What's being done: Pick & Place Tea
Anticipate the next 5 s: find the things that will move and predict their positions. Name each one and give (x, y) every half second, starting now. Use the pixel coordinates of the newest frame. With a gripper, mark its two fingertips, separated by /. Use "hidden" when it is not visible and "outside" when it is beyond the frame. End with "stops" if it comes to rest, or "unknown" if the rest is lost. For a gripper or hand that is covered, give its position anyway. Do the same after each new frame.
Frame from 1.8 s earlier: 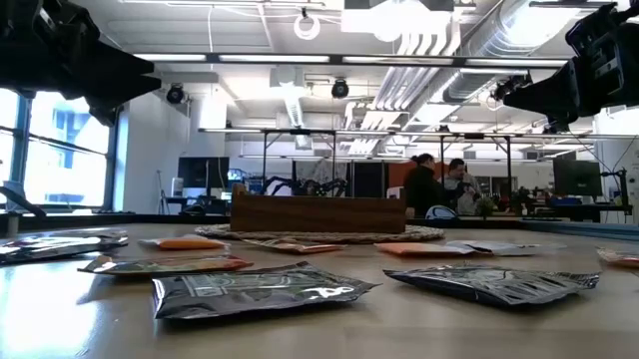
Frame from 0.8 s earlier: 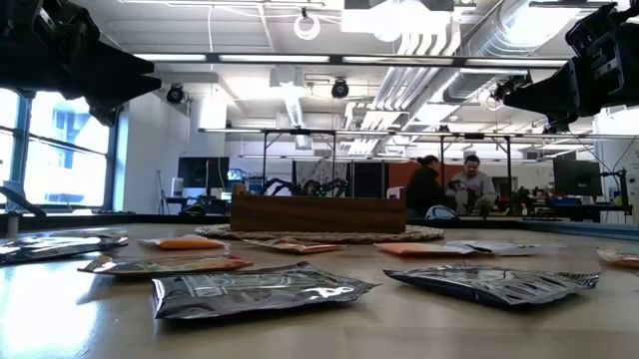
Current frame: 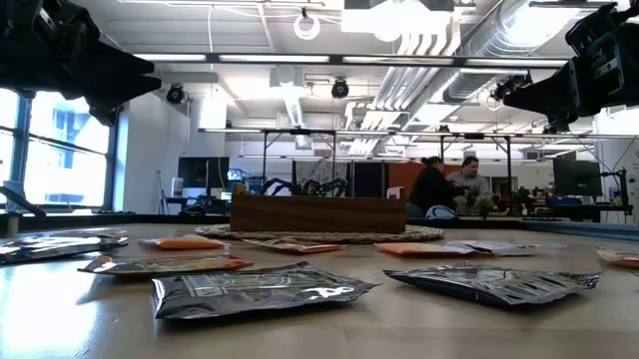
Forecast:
robot's left gripper: (160, 85)/(153, 71) (160, 85)/(153, 71) (160, 85)/(153, 71) (160, 85)/(153, 71) (160, 85)/(153, 71) (157, 74)/(148, 58) (153, 62)/(140, 42) (159, 65)/(150, 48) (171, 95)/(165, 79) (208, 123)/(210, 107) (236, 192)/(244, 182)
robot's right gripper: (504, 102)/(504, 102) (504, 102)/(504, 102) (504, 102)/(504, 102) (504, 102)/(504, 102) (501, 105)/(501, 105) (500, 83)/(500, 83) (500, 81)/(500, 81) (505, 49)/(505, 50) (480, 53)/(480, 53) (384, 80)/(384, 80) (327, 175)/(327, 175)

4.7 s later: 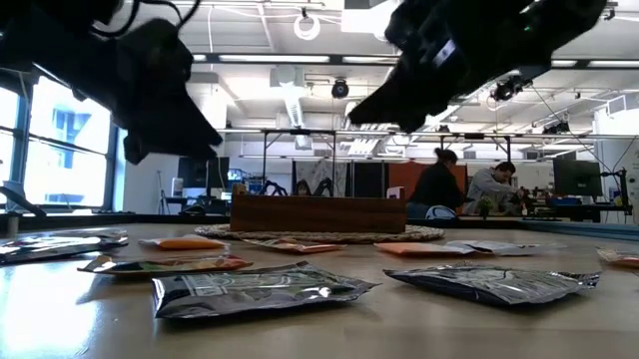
yellow and red tea packet: (292, 246) (292, 246) (288, 246) (284, 245) (281, 244) (278, 232) (276, 219) (272, 205) (262, 185) (263, 185) (266, 190)
robot's left gripper: (217, 156)/(222, 142) (248, 212)/(257, 202) (247, 234)/(259, 227) (247, 242)/(259, 233) (244, 244)/(257, 235) (243, 246)/(251, 239) (249, 236)/(250, 236) (260, 173)/(260, 173) (258, 151)/(258, 151) (266, 167)/(266, 167) (270, 170)/(270, 170)
robot's right gripper: (347, 123)/(347, 123) (328, 198)/(328, 198) (331, 250)/(330, 250) (321, 231)/(321, 231) (315, 259)/(315, 259) (321, 267)/(321, 267) (314, 253)/(314, 253) (330, 161)/(330, 161) (348, 116)/(348, 116) (353, 123)/(353, 123) (353, 123)/(353, 123)

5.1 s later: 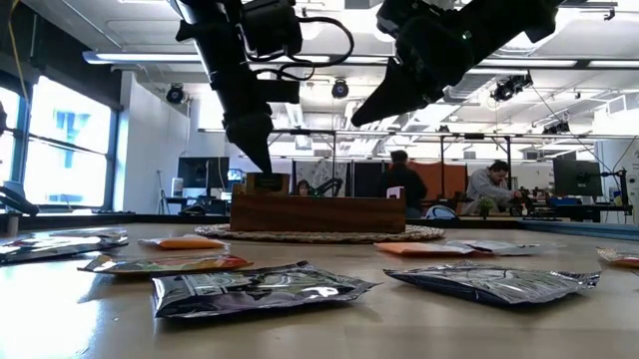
robot's left gripper: (270, 171)/(270, 171) (264, 158)/(266, 166) (268, 143)/(271, 150) (239, 62)/(241, 62) (199, 39)/(198, 32) (190, 73)/(187, 63) (185, 66)/(181, 54) (186, 64)/(183, 52) (191, 64)/(189, 52) stops
robot's right gripper: (353, 123)/(353, 123) (346, 108)/(346, 108) (340, 98)/(341, 102) (307, 97)/(310, 105) (424, 135)/(422, 144) (626, 209)/(613, 211) outside outside (636, 253)/(626, 262) (631, 254)/(620, 263) (627, 271)/(620, 276)

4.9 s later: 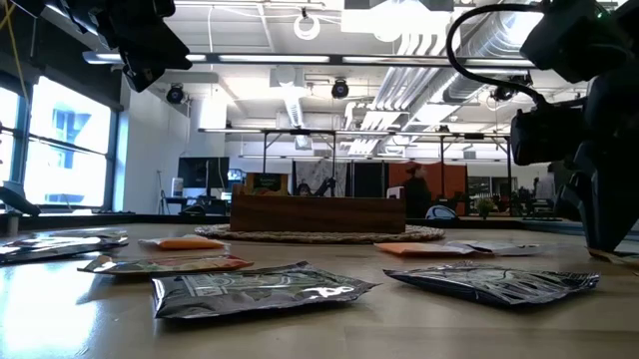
yellow and red tea packet: (624, 259) (622, 261) (492, 237) (345, 191) (283, 155) (282, 154) (277, 167) (272, 179) stops
orange and white tea packet: (427, 249) (427, 249) (417, 248) (365, 243) (333, 240) stops
robot's right gripper: (627, 268)/(618, 276) (600, 263)/(600, 263) (478, 205)/(478, 206) (338, 173)/(338, 173) (285, 112)/(285, 112) (268, 143)/(268, 143) (275, 151)/(275, 151) (284, 162)/(284, 161) (272, 150)/(274, 148) (275, 151)/(277, 149) (286, 157)/(290, 157)

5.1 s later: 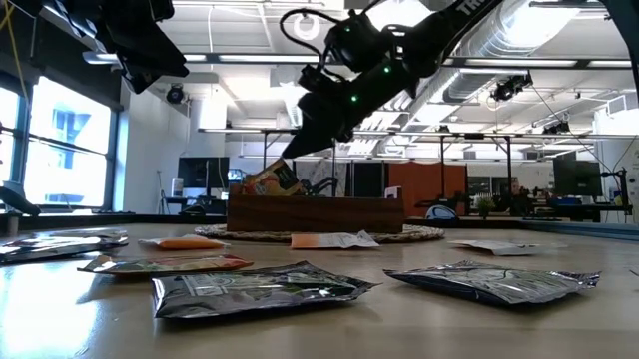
yellow and red tea packet: (272, 184) (271, 185) (269, 184) (267, 168) (270, 168) (270, 175) (266, 189) (265, 192) (268, 187) (265, 192) (265, 192)
robot's left gripper: (189, 71)/(186, 61) (191, 73)/(189, 63) (190, 74)/(189, 64) (190, 73)/(189, 63) (190, 74)/(189, 63) (190, 74)/(189, 63) (190, 74)/(189, 64) (185, 80)/(184, 71) (188, 82)/(186, 73) (188, 82)/(187, 74) (189, 102)/(188, 95)
robot's right gripper: (285, 155)/(289, 156) (287, 165)/(292, 166) (283, 184)/(287, 184) (279, 158)/(279, 158) (286, 163)/(286, 162) (284, 166)/(284, 164) (276, 151)/(278, 147) (264, 159)/(264, 159) (269, 174)/(270, 174) (256, 146)/(256, 146) (272, 150)/(272, 150)

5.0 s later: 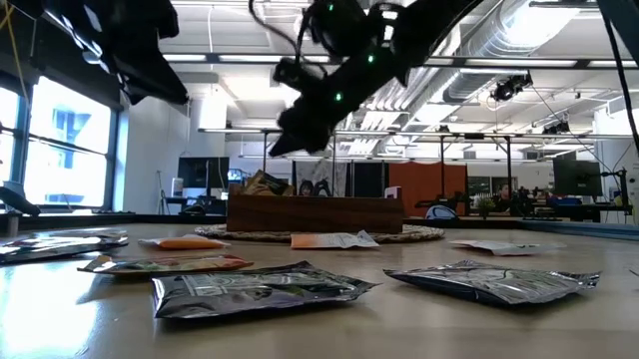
robot's left gripper: (189, 102)/(188, 95) (235, 139)/(237, 136) (259, 173)/(262, 172) (263, 168)/(266, 168) (261, 170)/(264, 169) (258, 173)/(262, 172) (260, 191)/(263, 190) (262, 189)/(263, 188) (273, 169)/(273, 169) (261, 177)/(261, 177) (259, 176)/(266, 175)
robot's right gripper: (272, 150)/(272, 150) (340, 108)/(340, 109) (337, 131)/(337, 131) (338, 131)/(338, 131) (338, 131)/(338, 131) (338, 131)/(338, 131) (338, 131)/(338, 131) (338, 131)/(338, 131) (338, 131)/(338, 131) (338, 131)/(338, 131) (333, 123)/(333, 123)

